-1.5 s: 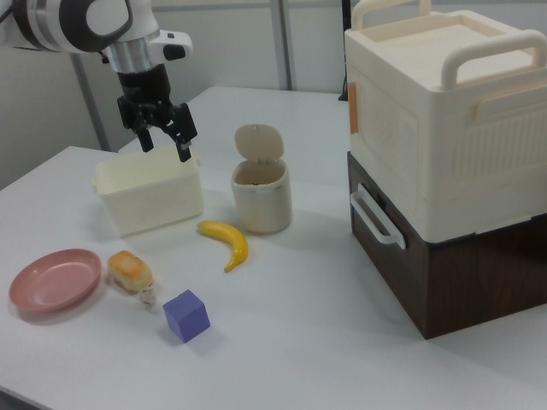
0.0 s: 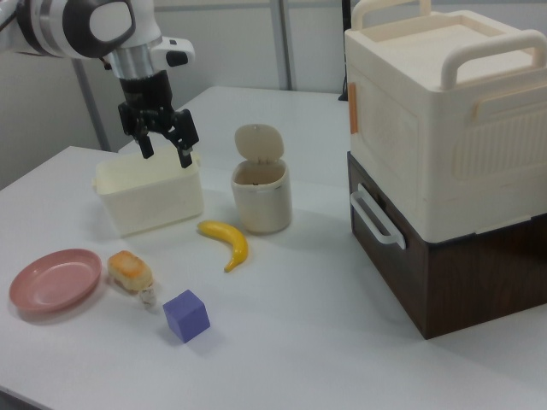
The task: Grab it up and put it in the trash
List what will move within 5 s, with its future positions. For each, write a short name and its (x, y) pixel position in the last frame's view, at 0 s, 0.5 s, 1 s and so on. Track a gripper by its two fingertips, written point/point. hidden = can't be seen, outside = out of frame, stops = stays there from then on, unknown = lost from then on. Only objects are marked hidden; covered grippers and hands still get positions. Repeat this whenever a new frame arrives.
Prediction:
gripper: (187, 166)/(152, 158) (186, 180)/(151, 172) (182, 190)/(148, 182) (182, 202)/(147, 194) (178, 212)/(142, 202) (178, 229)/(137, 225) (169, 254)/(126, 266) (174, 276)/(132, 293) (170, 287)/(129, 305) (169, 287)/(130, 305) (169, 287)/(134, 303)

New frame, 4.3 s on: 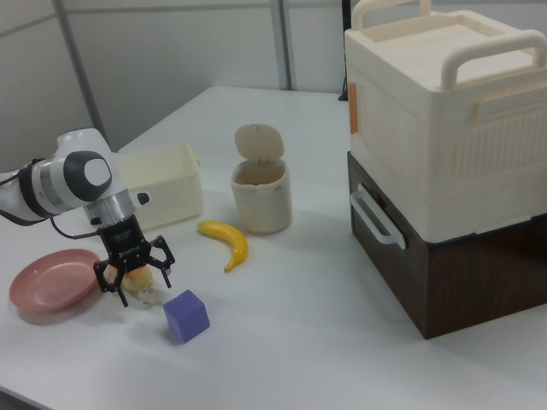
crumpled paper ball: (148, 297) (148, 297) (148, 297) (152, 285) (159, 266) (176, 238) (203, 200) (227, 167) hidden hidden hidden
gripper: (168, 287)/(129, 305) (169, 287)/(132, 303) (164, 292)/(136, 304) (153, 300)/(149, 302) (153, 292)/(152, 292) (183, 228)/(182, 229) (205, 185)/(204, 185) (226, 172)/(225, 172) (245, 155)/(244, 154) (249, 159)/(236, 148) (236, 160)/(211, 154)

